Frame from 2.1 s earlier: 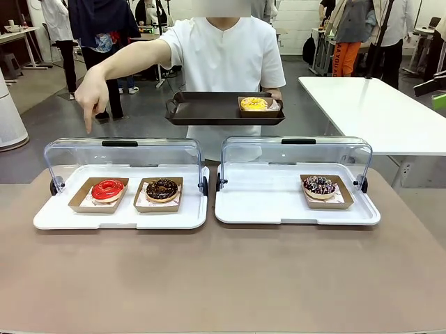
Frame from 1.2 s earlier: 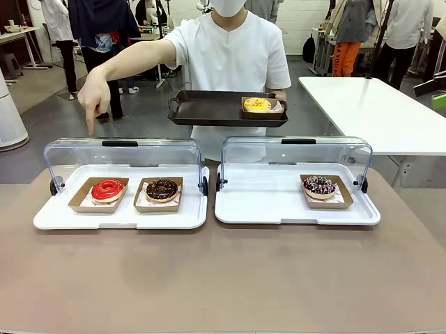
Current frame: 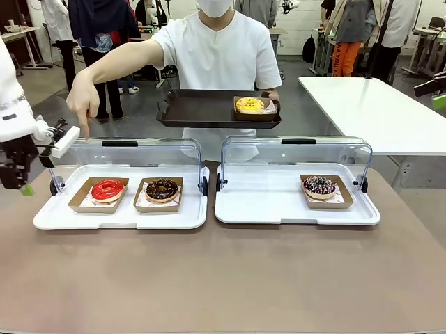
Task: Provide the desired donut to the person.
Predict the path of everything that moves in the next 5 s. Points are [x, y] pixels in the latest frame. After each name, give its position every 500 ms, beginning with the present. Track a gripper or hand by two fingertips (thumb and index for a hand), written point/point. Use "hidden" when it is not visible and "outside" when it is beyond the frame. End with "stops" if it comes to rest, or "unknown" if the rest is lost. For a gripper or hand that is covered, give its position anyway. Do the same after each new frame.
hand on the left: [93, 117]/[87, 139] [90, 118]/[85, 139] [88, 114]/[84, 131] [90, 111]/[88, 133] [93, 110]/[90, 130] [91, 110]/[88, 131] [92, 111]/[90, 131] [93, 110]/[90, 130] [94, 109]/[91, 129] [94, 107]/[89, 127] [118, 97]/[110, 109]
robot's left gripper: [31, 195]/[51, 170] [52, 200]/[68, 176] [51, 200]/[68, 176] [55, 207]/[74, 184] [65, 216]/[83, 194] [67, 211]/[83, 189] [69, 214]/[85, 193] [73, 216]/[87, 197] [76, 214]/[86, 200] [79, 210]/[82, 206] [78, 209]/[78, 209]

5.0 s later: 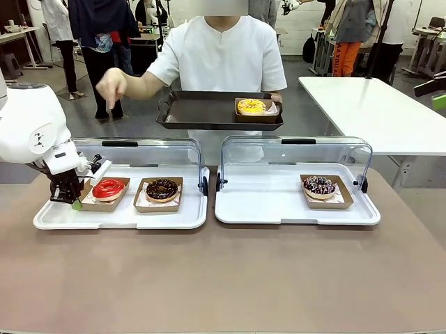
red glazed donut in paper box: [101, 194] [83, 173] [65, 152] [50, 134] [49, 131] [48, 127] [47, 127] [47, 127] [61, 99] [104, 80] [165, 87]
black serving tray: [220, 111] [219, 111] [218, 111] [216, 112] [212, 118] [208, 124] stops
yellow glazed donut in paper box: [256, 111] [255, 110] [254, 110] [253, 111] [253, 117] [252, 123] stops
hand on the left: [118, 97]/[110, 109] [137, 98]/[130, 110] [156, 98]/[149, 110] [170, 99]/[163, 111] [163, 103]/[154, 117] [156, 107]/[146, 122] stops
hand on the right: [272, 97]/[277, 107] [271, 97]/[276, 108] [270, 97]/[276, 108] [269, 98]/[276, 110] [270, 102]/[277, 114] [271, 106]/[278, 119] stops
robot's left gripper: [78, 209]/[78, 209] [42, 209]/[42, 209] [12, 185]/[12, 185] [6, 141]/[6, 141] [6, 138]/[6, 138] [7, 138]/[7, 138] [7, 138]/[7, 138] [7, 138]/[7, 138] [8, 125]/[9, 125] [64, 86]/[65, 85] [147, 90]/[147, 90]

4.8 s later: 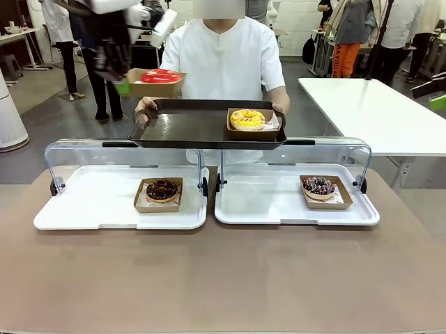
red glazed donut in paper box: [153, 83] [182, 94] [176, 111] [178, 113] [178, 113] [178, 113] [178, 114] [178, 114] [177, 115] [174, 115] [172, 114]
robot's left gripper: [124, 91]/[124, 90] [158, 101]/[158, 101] [155, 118]/[155, 117] [157, 119]/[157, 119] [157, 119]/[157, 119] [156, 120]/[157, 120] [156, 124]/[161, 113] [155, 124]/[162, 107] [155, 124]/[162, 107] [149, 123]/[158, 107] [101, 122]/[115, 104]

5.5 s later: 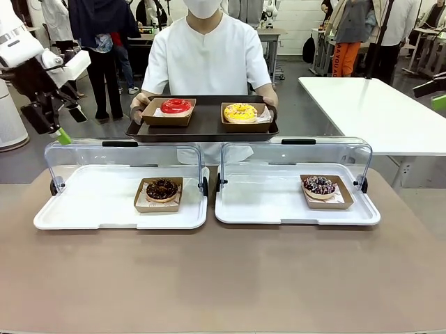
red glazed donut in paper box: [169, 111] [173, 105] [193, 100] [238, 99] [284, 99] [323, 99] [353, 109] [376, 120] [378, 122] [380, 123] [382, 125]
black serving tray: [203, 119] [205, 112] [225, 105] [261, 102] [296, 98] [328, 96] [353, 106] [374, 117] [375, 118] stops
yellow glazed donut in paper box: [247, 118] [247, 110] [260, 100] [285, 95] [311, 89] [328, 86] [346, 95] [365, 105] [367, 107] [369, 108] [370, 109]
hand on the left: [149, 102]/[139, 118] [153, 96]/[144, 111] [170, 96]/[166, 111] [221, 102]/[216, 112] [272, 107]/[266, 113] [314, 109]/[309, 114] [352, 119]/[346, 124] [378, 130]/[374, 137] [380, 131]/[376, 138] [382, 132]/[378, 140] [384, 133]/[380, 141]
hand on the right: [263, 99]/[272, 113] [263, 93]/[271, 106] [263, 86]/[272, 95] [278, 84]/[281, 92] [293, 82]/[290, 88] [302, 81]/[298, 88] [322, 94]/[314, 97] [344, 102]/[335, 104] [345, 103]/[337, 105] stops
robot's left gripper: [69, 144]/[83, 123] [68, 146]/[83, 125] [69, 145]/[84, 124] [36, 128]/[53, 105] [3, 153]/[18, 131] [3, 158]/[20, 137] stops

